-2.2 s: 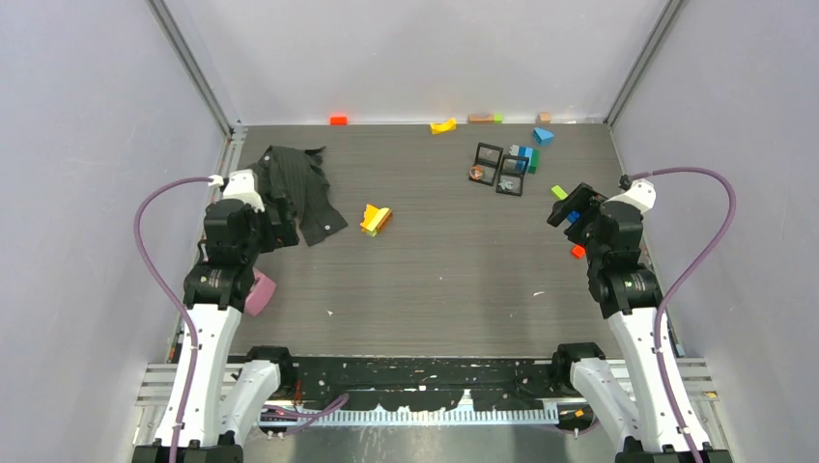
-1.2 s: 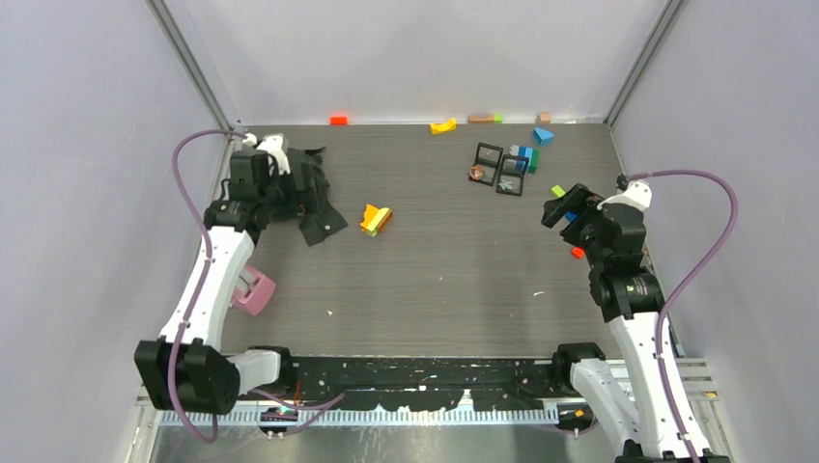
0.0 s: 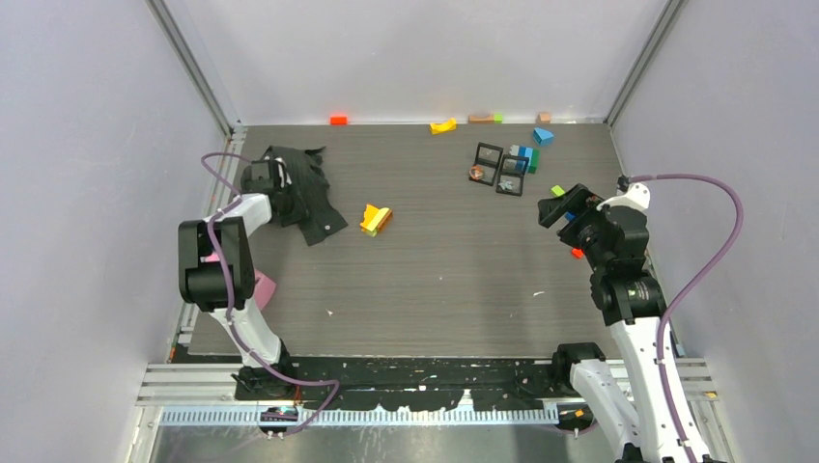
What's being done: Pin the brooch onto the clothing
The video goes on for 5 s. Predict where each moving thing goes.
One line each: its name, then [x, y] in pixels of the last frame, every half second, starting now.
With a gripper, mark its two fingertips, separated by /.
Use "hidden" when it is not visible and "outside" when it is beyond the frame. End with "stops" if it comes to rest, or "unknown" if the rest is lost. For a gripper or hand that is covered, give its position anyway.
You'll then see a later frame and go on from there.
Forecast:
dark pinstriped shirt: [296, 193] [302, 190] [344, 213] [385, 241] [389, 244] [386, 240] [383, 234] [380, 204] [438, 253] [448, 288] [448, 288]
yellow and orange block stack: [375, 220] [375, 220] [381, 233] [395, 253] [399, 257] [399, 257] [399, 257] [402, 256] hidden hidden hidden
robot's left gripper: [302, 219]/[309, 215] [328, 178]/[328, 178] [401, 195]/[401, 195] [388, 234]/[410, 260] [319, 232]/[352, 226] [317, 223]/[348, 211] [333, 212]/[334, 211] [227, 140]/[228, 140] [254, 202]/[289, 193] [353, 230]/[382, 230] [391, 250]/[421, 255]
robot's right gripper: [542, 202]/[571, 218] [519, 209]/[547, 223] [485, 210]/[511, 217] [493, 200]/[521, 214] [425, 247]/[456, 253] [402, 238]/[432, 239] [416, 232]/[416, 232] [496, 127]/[496, 127] [530, 184]/[560, 188] [496, 216]/[537, 223] [494, 238]/[527, 249]

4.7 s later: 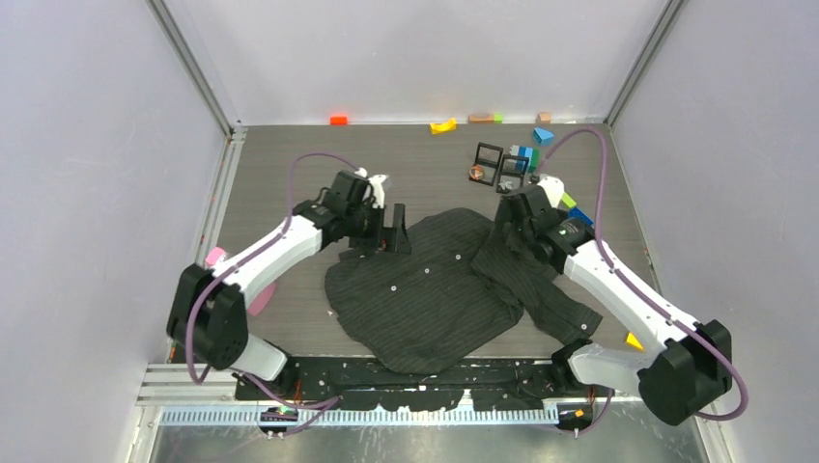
dark pinstriped shirt: [448, 288] [448, 288] [426, 266] [392, 233] [358, 200] [385, 275] [393, 295] [393, 295] [393, 295] [393, 295] [396, 271]
robot's left gripper: [379, 246]/[409, 248] [393, 251]/[421, 257] [402, 251]/[404, 251] [384, 235]/[386, 236] [288, 196]/[290, 195] [256, 243]/[296, 235] [322, 217]/[353, 210] [359, 216]/[388, 210] [374, 207]/[402, 203] [388, 209]/[402, 208] [385, 195]/[385, 195]
robot's right gripper: [498, 234]/[535, 243] [486, 241]/[518, 250] [480, 237]/[504, 242] [486, 229]/[486, 229] [538, 149]/[538, 149] [542, 213]/[577, 222] [475, 229]/[505, 235] [454, 250]/[483, 252] [447, 239]/[475, 238] [441, 234]/[459, 232] [455, 222]/[455, 222]

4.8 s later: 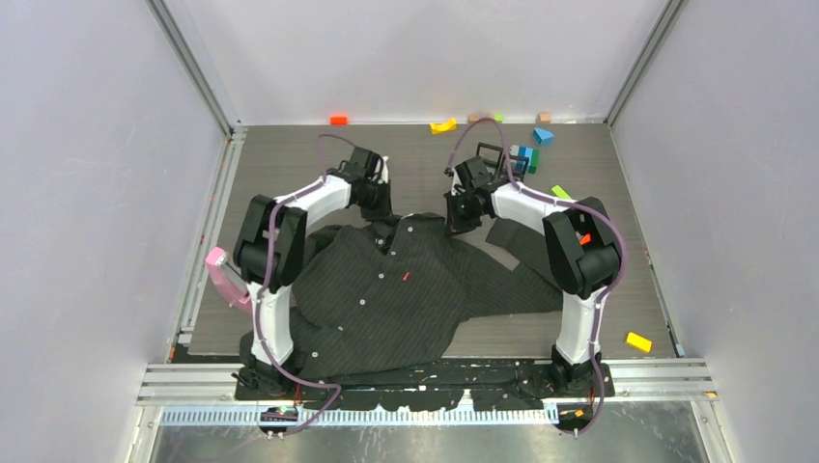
dark pinstriped shirt: [393, 295] [400, 229] [397, 206] [426, 249] [439, 266] [439, 266] [439, 266] [438, 228] [435, 173] [433, 175] [354, 261]
robot's left gripper: [393, 221]/[394, 221] [336, 123]/[337, 123] [286, 109]/[286, 110] [361, 164]/[389, 166] [368, 210]/[398, 209] [380, 197]/[404, 196] [395, 203]/[408, 203] [381, 170]/[382, 170] [277, 89]/[277, 89] [227, 106]/[228, 106] [242, 117]/[243, 117]
robot's right gripper: [448, 234]/[448, 234] [478, 154]/[478, 154] [493, 122]/[493, 122] [522, 155]/[522, 155] [511, 233]/[511, 233] [513, 227]/[513, 227] [513, 227]/[513, 227] [530, 194]/[530, 194] [606, 89]/[606, 89] [680, 56]/[680, 56] [628, 24]/[628, 24]

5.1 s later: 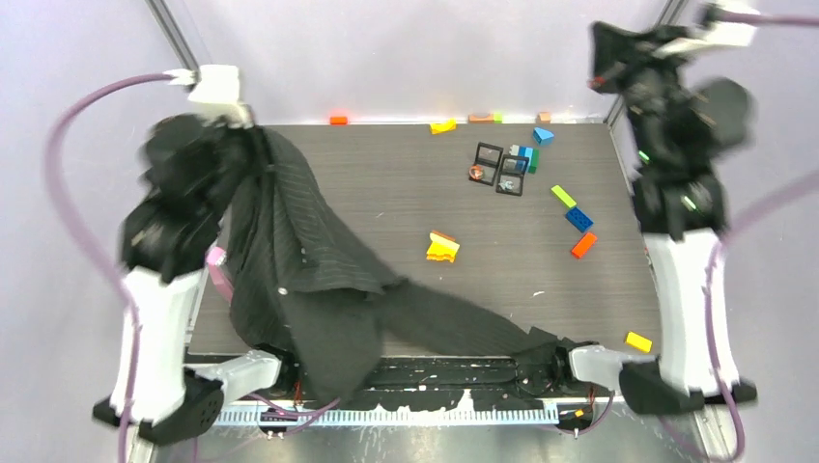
dark pinstriped shirt: [328, 281] [335, 289] [337, 289] [338, 289] [338, 289] [346, 271] [371, 234] [393, 191] [387, 207] [386, 239] [386, 248]
yellow and orange block stack: [443, 247] [443, 247] hidden hidden hidden hidden [449, 246] [461, 243] hidden [466, 243] [466, 243]
robot's left gripper: [265, 127]/[266, 127] [301, 152]/[302, 152] [292, 151]/[293, 151] [288, 152]/[288, 152] [283, 154]/[284, 154] [267, 153]/[268, 153] [254, 134]/[255, 135] [244, 129]/[245, 129] [260, 116]/[261, 116] [296, 151]/[311, 145] [298, 166]/[323, 155]
robot's right gripper: [591, 25]/[591, 25] [446, 163]/[466, 162] [387, 269]/[403, 256] [370, 278]/[387, 266] [350, 268]/[362, 260] [384, 225]/[384, 225] [460, 110]/[460, 110] [543, 68]/[543, 68] [522, 44]/[522, 44] [422, 91]/[428, 89] [417, 149]/[445, 144]

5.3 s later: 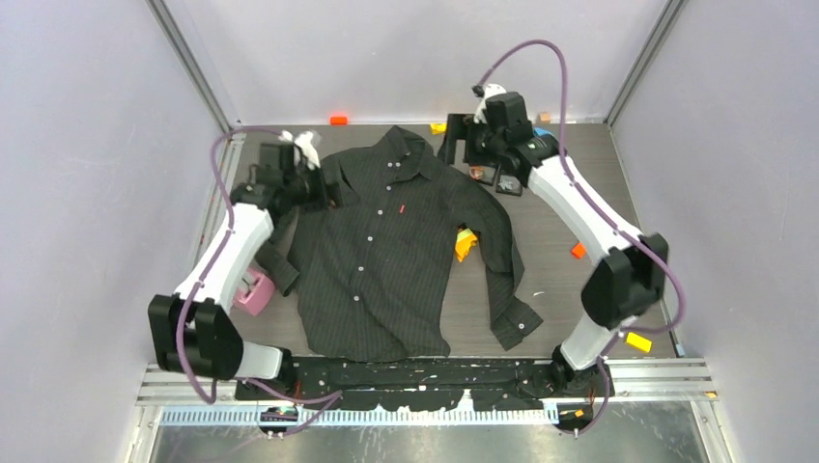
robot's left gripper: [333, 204]/[359, 198] [366, 286]/[394, 289] [361, 314]/[385, 312] [334, 326]/[355, 319] [331, 299]/[367, 294] [320, 212]/[356, 209] [314, 210]/[349, 211] stops
robot's right gripper: [440, 155]/[473, 155] [492, 249]/[525, 256] [513, 267]/[523, 270] [548, 256]/[548, 257] [547, 234]/[570, 248] [518, 196]/[546, 208] [470, 161]/[492, 166] [468, 163]/[489, 167] [465, 169]/[486, 173] [465, 171]/[481, 174] [465, 168]/[480, 171]

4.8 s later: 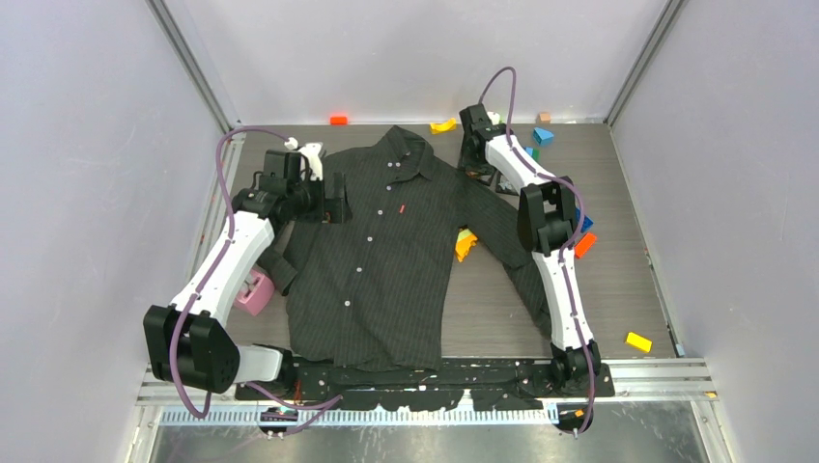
small round brooch: [473, 173] [467, 170] [437, 205] [399, 236] [384, 247] [383, 248] hidden hidden hidden hidden [417, 211]
robot's left gripper: [315, 212]/[350, 213] [318, 213]/[353, 213] [340, 225]/[368, 216] [363, 246]/[381, 231] [374, 245]/[381, 237] [385, 249]/[386, 247] [384, 249]/[384, 249] [381, 244]/[382, 243] [381, 242]/[381, 241] [371, 245]/[379, 235] [351, 246]/[370, 243]
robot's right gripper: [465, 171]/[480, 173] [460, 164]/[475, 166] [439, 198]/[453, 196] [395, 251]/[406, 242] [385, 259]/[395, 247] [384, 262]/[394, 250] [383, 258]/[403, 235] [376, 264]/[390, 245] [385, 253]/[391, 244] [392, 242]/[392, 242] [419, 211]/[419, 211]

